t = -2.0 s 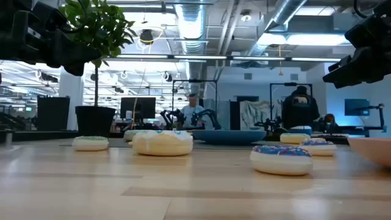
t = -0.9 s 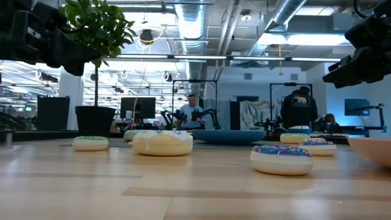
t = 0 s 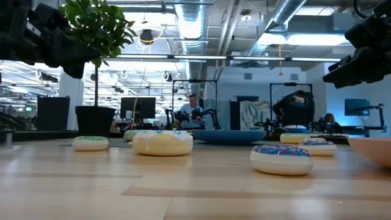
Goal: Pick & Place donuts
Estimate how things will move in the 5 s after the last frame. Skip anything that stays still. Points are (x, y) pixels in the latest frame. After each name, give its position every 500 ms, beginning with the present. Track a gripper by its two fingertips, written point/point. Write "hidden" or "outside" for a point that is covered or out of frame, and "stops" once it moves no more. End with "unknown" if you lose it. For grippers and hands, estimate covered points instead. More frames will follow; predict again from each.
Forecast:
robot's left gripper: (99, 54)/(99, 54) (96, 50)/(96, 50) (98, 54)/(98, 54) (108, 27)/(108, 27) (71, 30)/(71, 30) outside outside outside outside outside outside

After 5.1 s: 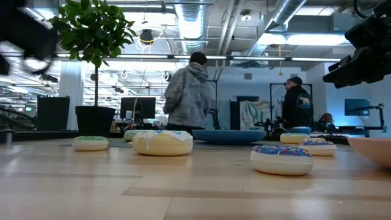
chocolate-iced donut: hidden (141, 53) (216, 56) (220, 93) (222, 124) (221, 129) stops
robot's left gripper: outside (176, 53)/(180, 44) (229, 83)/(235, 80) (218, 125)/(223, 124) (216, 125)/(221, 125) (211, 131)/(216, 131) (210, 106)/(218, 104) (238, 53)/(239, 52) (265, 32)/(265, 32) (242, 45)/(242, 45) (222, 70)/(222, 70)

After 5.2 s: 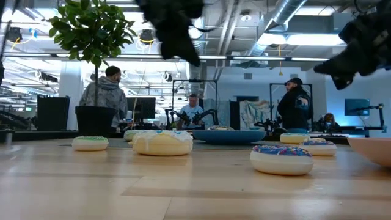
cream-coloured donut: (314, 142) (314, 142) (314, 142) (314, 142) (314, 142) (314, 141) (314, 141) (349, 120) (390, 113) hidden hidden
robot's left gripper: (201, 65)/(201, 65) (138, 45)/(138, 45) (117, 28)/(117, 28) (116, 32)/(116, 32) stops
robot's right gripper: (314, 70)/(314, 70) (281, 53)/(281, 53) (318, 93)/(318, 92) (314, 117)/(331, 118) (307, 140)/(329, 138) (307, 146)/(326, 145) (309, 146)/(322, 145) (320, 126)/(335, 127) outside outside outside

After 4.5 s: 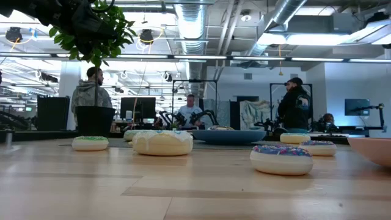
robot's left gripper: (118, 34)/(118, 34) (119, 34)/(119, 34) (119, 33)/(119, 33) (121, 41)/(120, 33) (143, 51)/(147, 34) (150, 89)/(166, 84) (151, 114)/(164, 115) (142, 127)/(154, 128) (142, 134)/(153, 135) (141, 137)/(153, 139) (141, 137)/(152, 139)
robot's right gripper: outside outside outside outside (342, 86)/(342, 86) (318, 87)/(318, 87) stops

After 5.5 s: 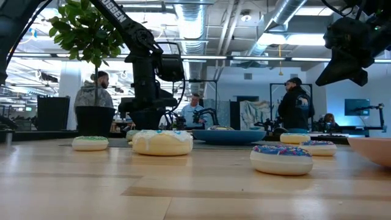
pale striped donut: (140, 136) (163, 120) (212, 106) (237, 108) (243, 116) (246, 122) (252, 126) (255, 127) stops
robot's left gripper: (145, 137)/(153, 138) (161, 126)/(168, 126) (226, 87)/(233, 84) (245, 117)/(251, 116) (250, 119)/(256, 119) (248, 118)/(255, 118) (248, 118)/(256, 118) (245, 120)/(254, 120) (230, 107)/(233, 106) (210, 102)/(210, 102) (133, 80)/(133, 80)
robot's right gripper: (318, 86)/(318, 86) (318, 86)/(318, 86) (318, 86)/(318, 86) (318, 86)/(318, 86) (318, 87)/(318, 87) (318, 87)/(318, 87) (318, 87)/(318, 87) (318, 87)/(318, 87) (317, 86)/(317, 86) (317, 86)/(317, 86) (286, 62)/(286, 62)

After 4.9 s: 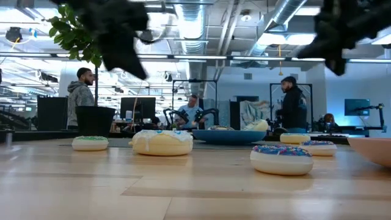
blue sprinkled donut: (318, 148) (318, 148) (318, 148) (319, 148) (320, 148) (322, 137) (333, 106) hidden hidden hidden hidden
robot's left gripper: (148, 79)/(148, 79) (91, 80)/(91, 80) (83, 64)/(83, 64) (83, 68)/(83, 68) (85, 66)/(85, 66) (85, 66)/(85, 66) (85, 66)/(85, 66) (85, 66)/(85, 66) (86, 65)/(86, 65) (86, 65)/(86, 65) (95, 72)/(90, 63)
robot's right gripper: (296, 60)/(296, 60) (267, 91)/(267, 91) (289, 109)/(307, 112) (301, 140)/(330, 137) (313, 153)/(338, 150) (315, 153)/(333, 152) (387, 100)/outside outside outside outside outside

